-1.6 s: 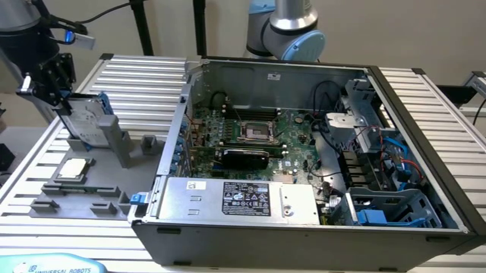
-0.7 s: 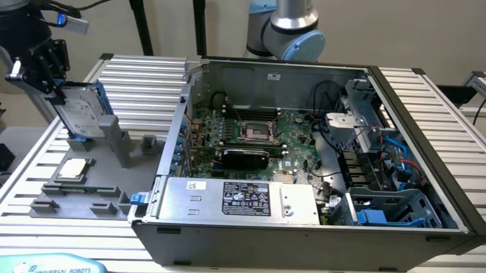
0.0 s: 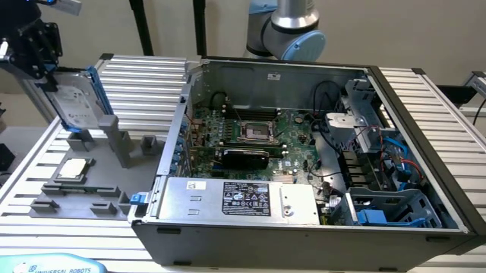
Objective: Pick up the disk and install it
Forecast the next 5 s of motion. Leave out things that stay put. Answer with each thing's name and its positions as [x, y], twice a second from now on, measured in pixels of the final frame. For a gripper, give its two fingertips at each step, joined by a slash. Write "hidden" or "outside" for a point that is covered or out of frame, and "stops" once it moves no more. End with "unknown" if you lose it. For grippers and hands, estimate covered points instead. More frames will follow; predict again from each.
hard disk in blue caddy: [79, 99] [76, 92] [75, 84] [79, 77] [86, 67] [94, 57] [103, 47] [113, 37] [125, 30] [138, 24] [151, 23]
black two-finger gripper: [51, 91]/[55, 85] [48, 83]/[51, 77] [46, 75]/[50, 69] [49, 67]/[53, 61] [57, 57]/[60, 51] [65, 46]/[68, 40] [73, 34]/[76, 28] [82, 21]/[85, 15] outside outside outside

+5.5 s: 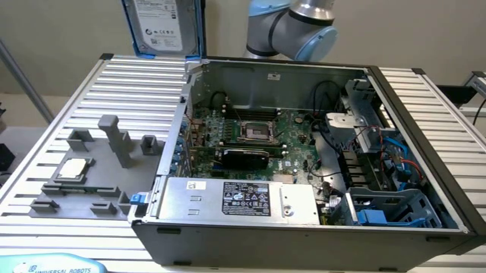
hard disk in blue caddy: [165, 21] [178, 22] [192, 24] [208, 26] [223, 29] [239, 31] [256, 34] [272, 36] [289, 38] [306, 41] [322, 43]
black two-finger gripper: outside outside outside outside outside [216, 4]/[216, 1] [233, 8]/[234, 2] [251, 12]/[251, 6] [268, 17]/[268, 10] [286, 22]/[285, 15] [303, 27]/[302, 19]

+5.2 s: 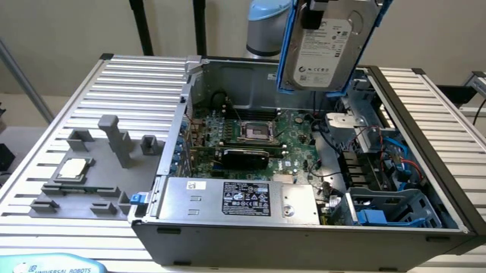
hard disk in blue caddy: [329, 44] [341, 51] [352, 59] [362, 67] [377, 75] [391, 84] [404, 93] [417, 102] [422, 108] [428, 115] [433, 121]
black two-finger gripper: [310, 29]/[308, 21] [320, 37]/[318, 29] [331, 47]/[329, 38] [342, 56]/[339, 47] [355, 66]/[352, 56] [370, 75]/[366, 65] [386, 85]/[381, 74] [403, 94]/[397, 83] [412, 101]/[405, 90] [421, 108]/[413, 96] [429, 116]/[422, 103]

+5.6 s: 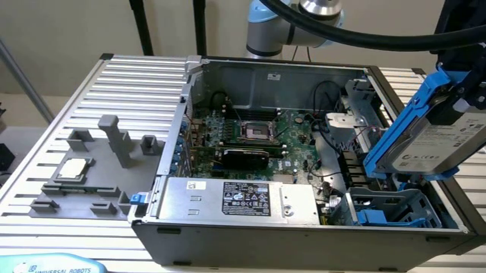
hard disk in blue caddy: [440, 129] [440, 129] [438, 131] [436, 136] [432, 140] [429, 145] [427, 149] [424, 152] [422, 156] [420, 160] [418, 162]
black two-finger gripper: [440, 124]/[431, 111] [440, 124]/[431, 111] [438, 127]/[430, 114] [436, 131]/[428, 118] [433, 136]/[425, 123] [430, 140]/[422, 127] [428, 144]/[420, 131] [425, 148]/[418, 135] [423, 152]/[416, 139] [421, 155]/[414, 143] [420, 157]/[413, 145]

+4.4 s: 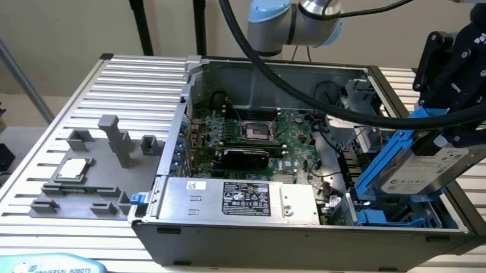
hard disk in blue caddy: [420, 159] [418, 161] [417, 163] [415, 165] [414, 167] [412, 169] [411, 170] [410, 172] [409, 173] [408, 175] [407, 176]
black two-finger gripper: [421, 155]/[415, 143] [420, 157]/[413, 145] [419, 159]/[412, 147] [417, 161]/[410, 149] [416, 163]/[409, 151] [415, 165]/[408, 153] [414, 166]/[407, 154] [413, 168]/[407, 156] [412, 169]/[405, 157] [411, 171]/[404, 159] [409, 173]/[402, 161]

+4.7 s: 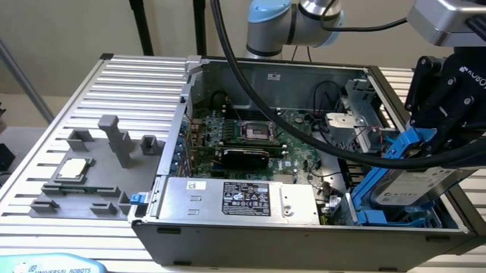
hard disk in blue caddy: [408, 175] [406, 177] [404, 179] [403, 180] [401, 182] [399, 184] [397, 186] [395, 188] [393, 190] [391, 193] [388, 196]
black two-finger gripper: [410, 171]/[403, 159] [408, 173]/[401, 161] [405, 175]/[399, 163] [403, 177]/[397, 166] [401, 179]/[395, 168] [398, 181]/[392, 169] [396, 182]/[390, 171] [395, 184]/[389, 173] [393, 186]/[387, 175] [391, 188]/[385, 178] [389, 190]/[384, 181]

